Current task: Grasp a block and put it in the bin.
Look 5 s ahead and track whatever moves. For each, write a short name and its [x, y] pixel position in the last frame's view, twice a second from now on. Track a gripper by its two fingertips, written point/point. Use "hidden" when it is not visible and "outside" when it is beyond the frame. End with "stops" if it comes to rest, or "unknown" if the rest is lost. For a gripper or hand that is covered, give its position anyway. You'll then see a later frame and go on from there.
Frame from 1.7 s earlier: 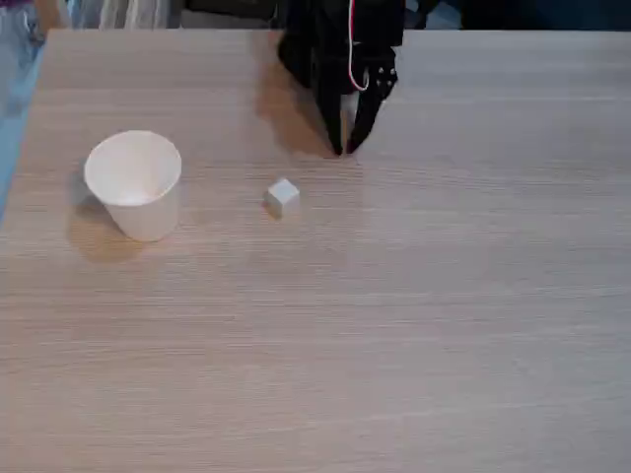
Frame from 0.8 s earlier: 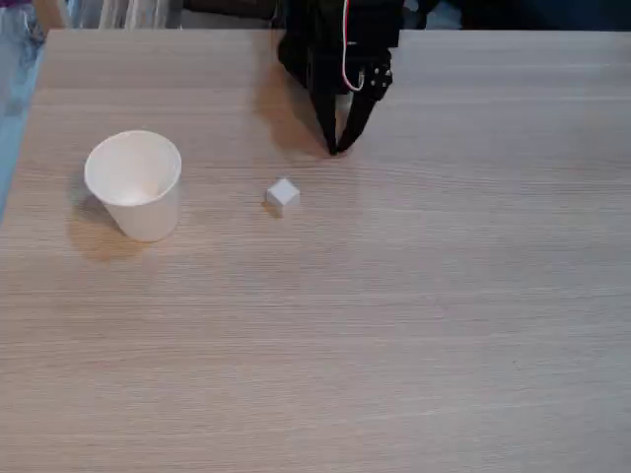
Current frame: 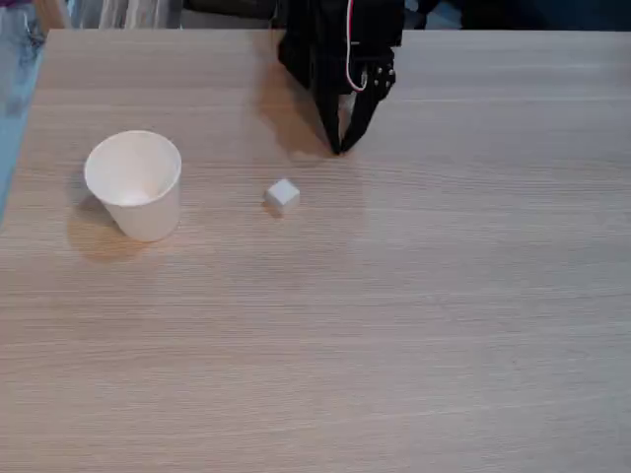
gripper: [341, 152]/[341, 152] [343, 147]/[343, 147] [337, 147]/[337, 147] [317, 154]/[350, 163] [312, 162]/[361, 182] [283, 173]/[336, 197] [270, 173]/[318, 200] [273, 173]/[319, 200] [274, 176]/[316, 203] [271, 187]/[313, 213] [267, 192]/[304, 215]

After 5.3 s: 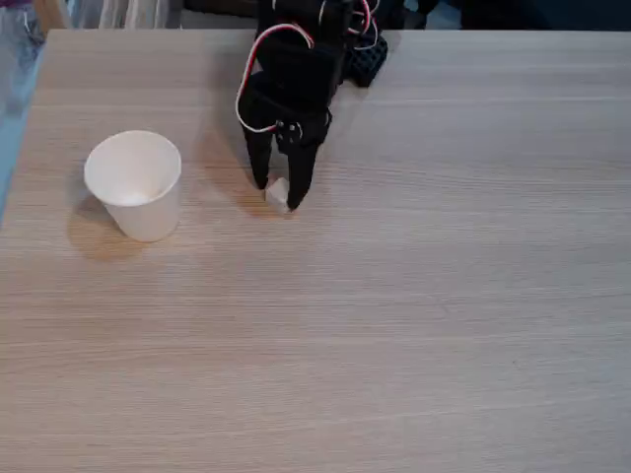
small white block: [281, 196] [272, 190] [262, 191] [230, 187] [174, 173] [137, 155] [139, 169] [134, 196] stops
gripper: [265, 193]/[291, 210] [265, 194]/[277, 202] [254, 197]/[269, 204] [218, 194]/[234, 202] [162, 177]/[177, 187] [127, 158]/[141, 169] [133, 154]/[154, 171] [133, 155]/[163, 180] [195, 179]/[195, 179] [328, 168]/[328, 168] [340, 152]/[340, 152]

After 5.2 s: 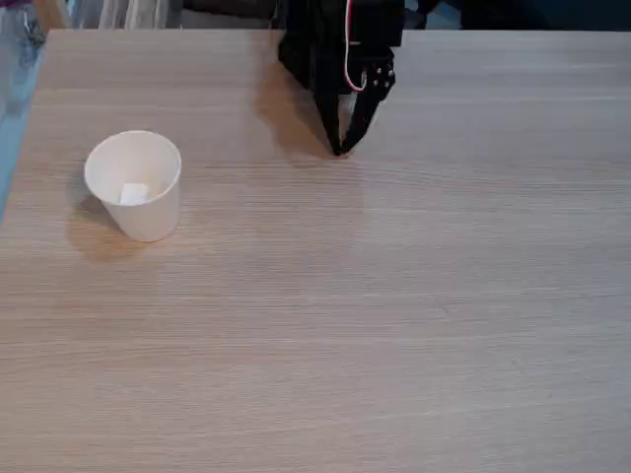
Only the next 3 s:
gripper: [342, 154]/[342, 154] [351, 152]/[352, 152] stops

